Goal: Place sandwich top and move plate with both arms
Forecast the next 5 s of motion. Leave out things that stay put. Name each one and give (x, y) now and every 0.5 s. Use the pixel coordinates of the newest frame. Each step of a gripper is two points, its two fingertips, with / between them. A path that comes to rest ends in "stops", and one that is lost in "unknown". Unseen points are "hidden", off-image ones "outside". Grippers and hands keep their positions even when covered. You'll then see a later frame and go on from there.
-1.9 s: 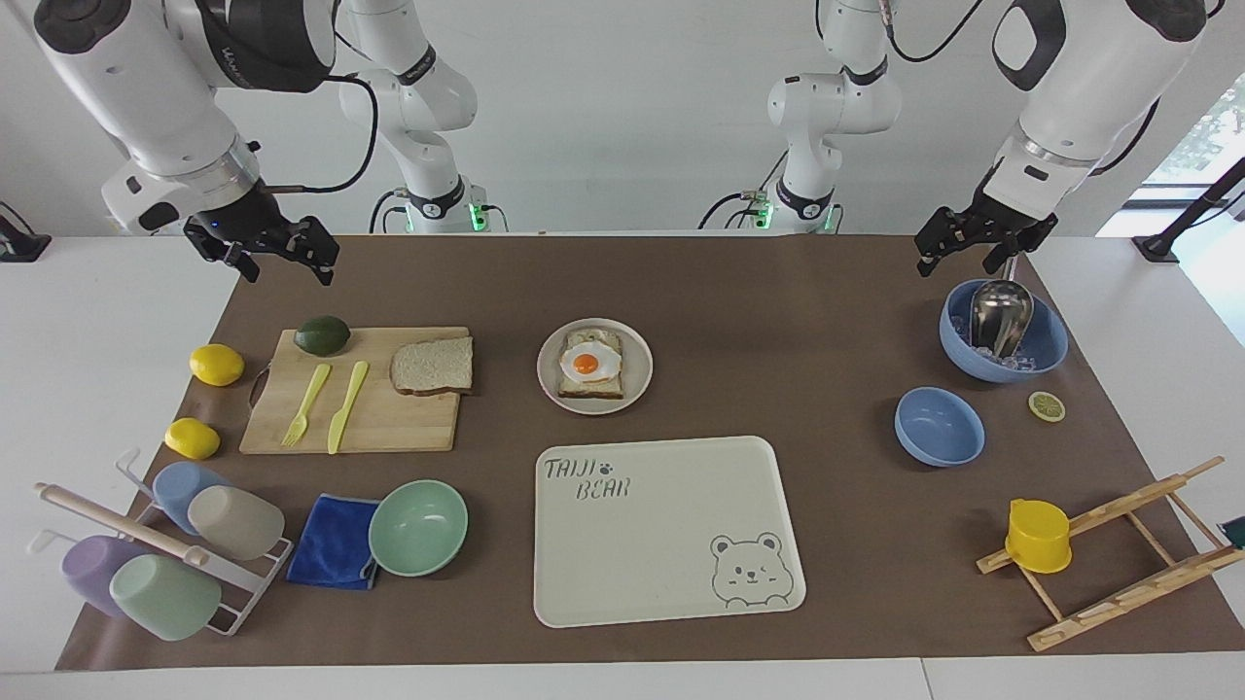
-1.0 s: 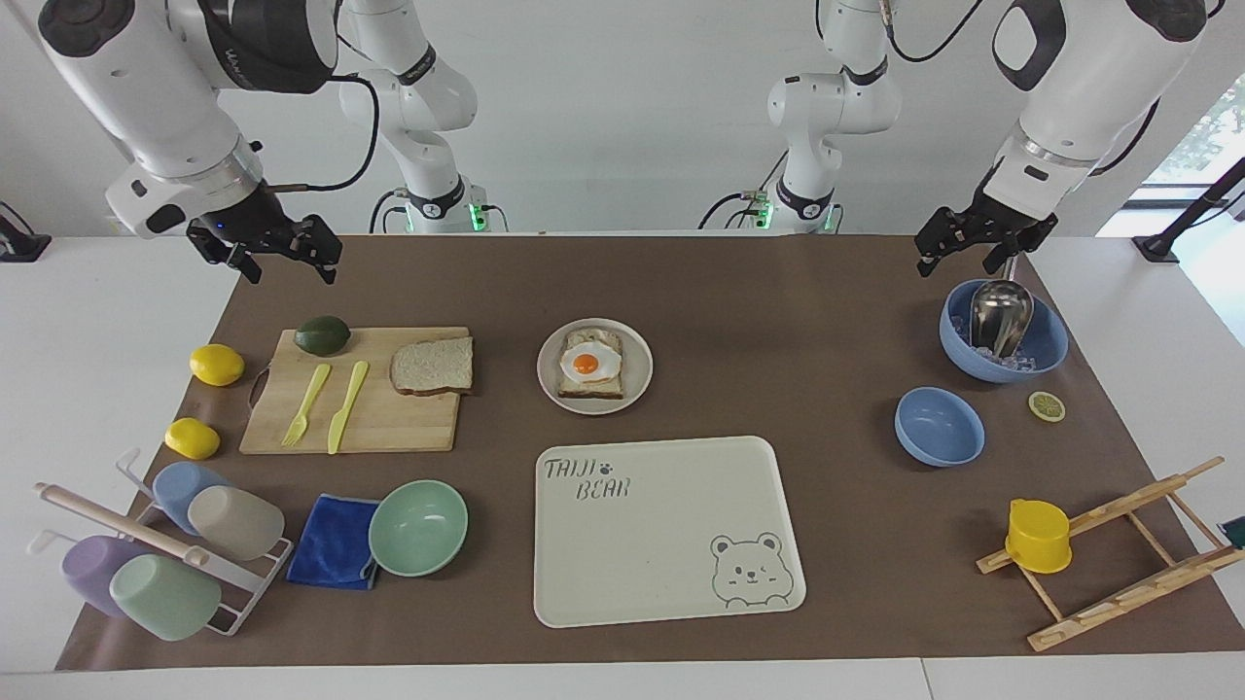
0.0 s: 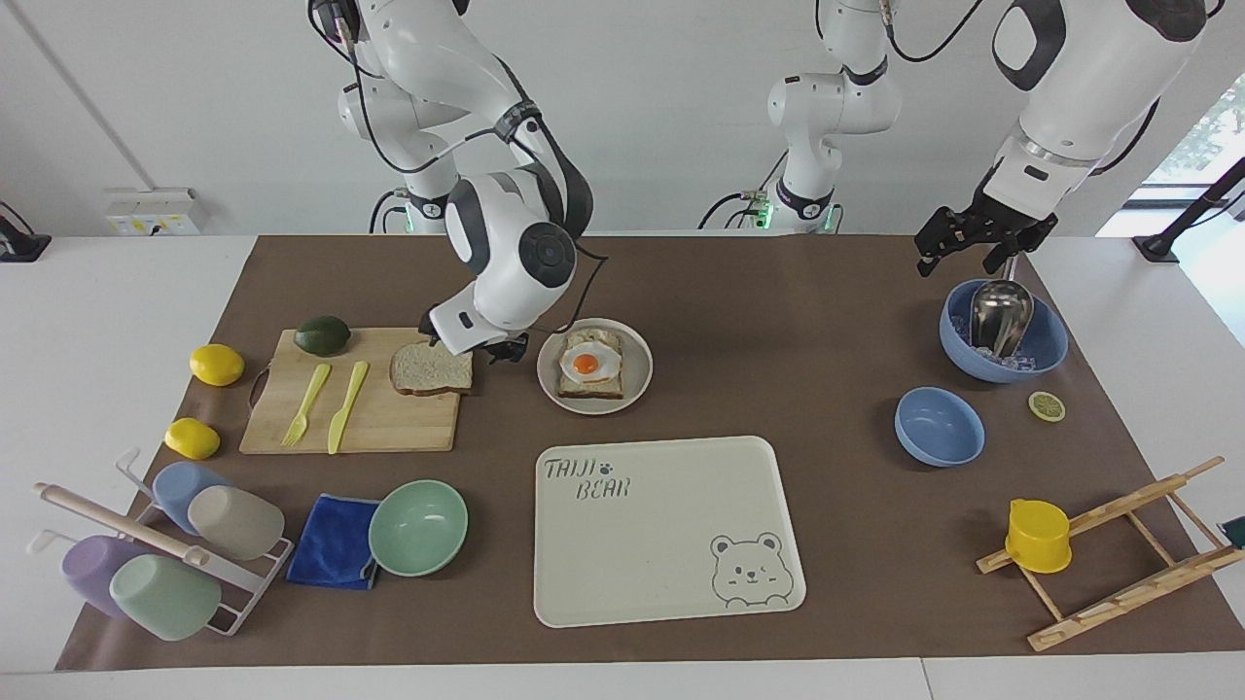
plain bread slice: (432, 366) (432, 366) (432, 366) (432, 366) (432, 366) (430, 366) (447, 365) (536, 352) (576, 355) (582, 359) (589, 362)
robot's right gripper: (434, 342)/(488, 358) (452, 352)/(500, 373) (449, 359)/(490, 377) (449, 357)/(481, 371) (446, 357)/(474, 369) (447, 355)/(467, 364) (452, 352)/(459, 355) (548, 322)/(553, 324) (602, 333)/(607, 335) (594, 333)/(599, 335) (613, 346)/(618, 347)

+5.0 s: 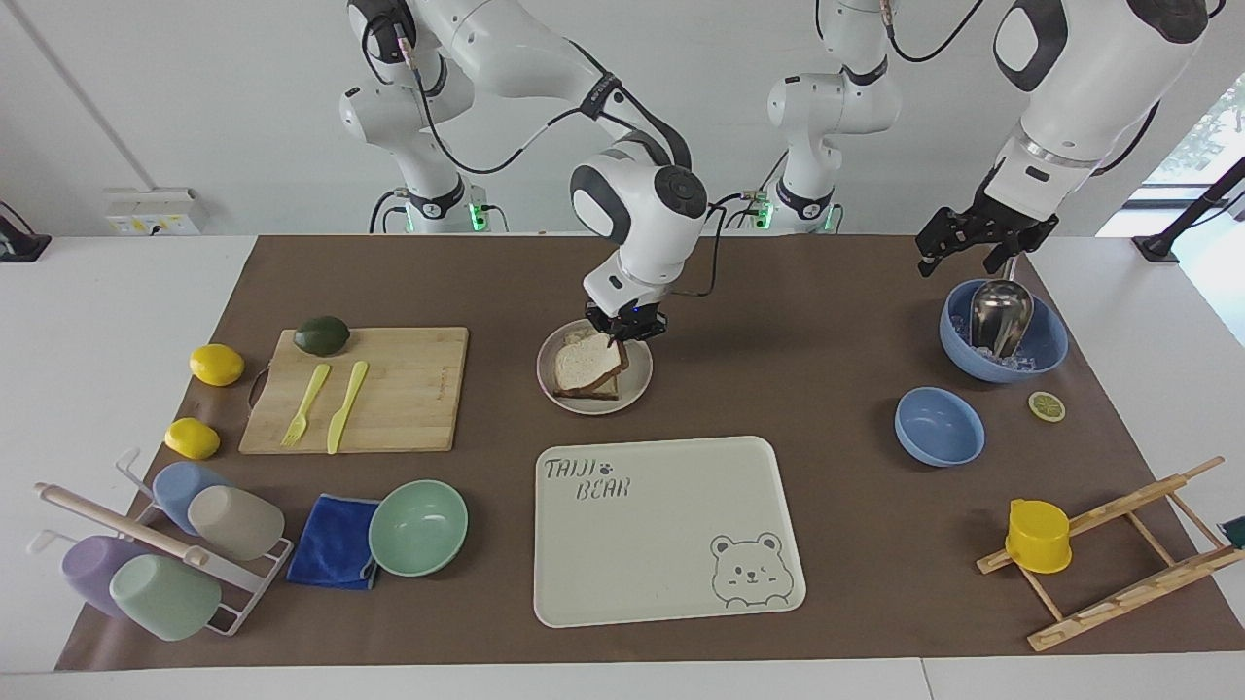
robot's left gripper: (929, 271)/(989, 268) (938, 273)/(997, 268) (912, 289)/(966, 285) (854, 315)/(905, 312) (807, 340)/(856, 334) (714, 369)/(761, 366) (660, 376)/(707, 378) (643, 367)/(686, 372) (642, 368)/(675, 371) (649, 367)/(651, 367) (650, 368)/(652, 368)
robot's right gripper: (611, 344)/(616, 345) (616, 357)/(623, 358) (600, 352)/(634, 359) (597, 345)/(649, 355) (487, 349)/(546, 358) (354, 294)/(417, 303) (331, 275)/(394, 280) (319, 283)/(382, 285) (297, 279)/(361, 279) (260, 278)/(327, 278) (256, 278)/(323, 278)

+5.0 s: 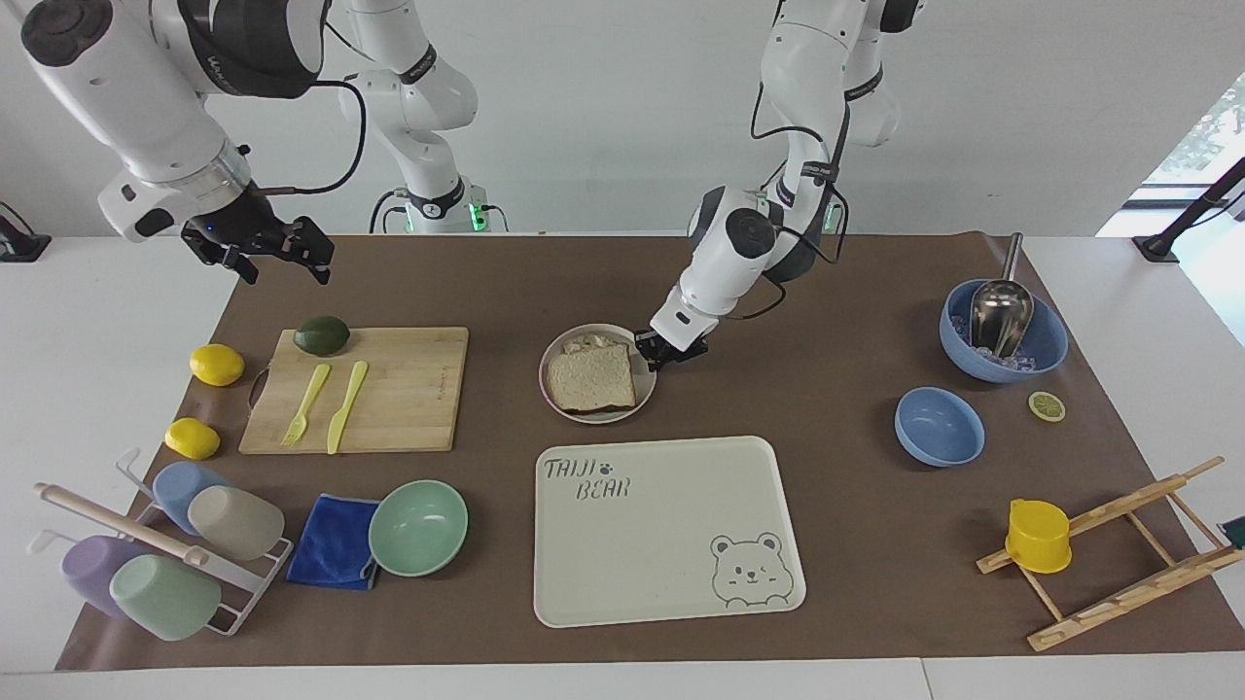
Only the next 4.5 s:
plain bread slice: (591, 379) (652, 429) (696, 510) (693, 540) stops
round white plate: (597, 373) (649, 419) (687, 498) (687, 530) stops
bread slice with fried egg: (593, 371) (644, 417) (681, 495) (679, 526) stops
robot's left gripper: (651, 368)/(653, 368) (707, 382)/(709, 381) (747, 468)/(749, 468) (744, 502)/(745, 501) (735, 501)/(751, 495) (833, 475)/(873, 454) (919, 361)/(971, 349) (952, 270)/(1009, 263) (918, 282)/(978, 278) (931, 277)/(992, 273)

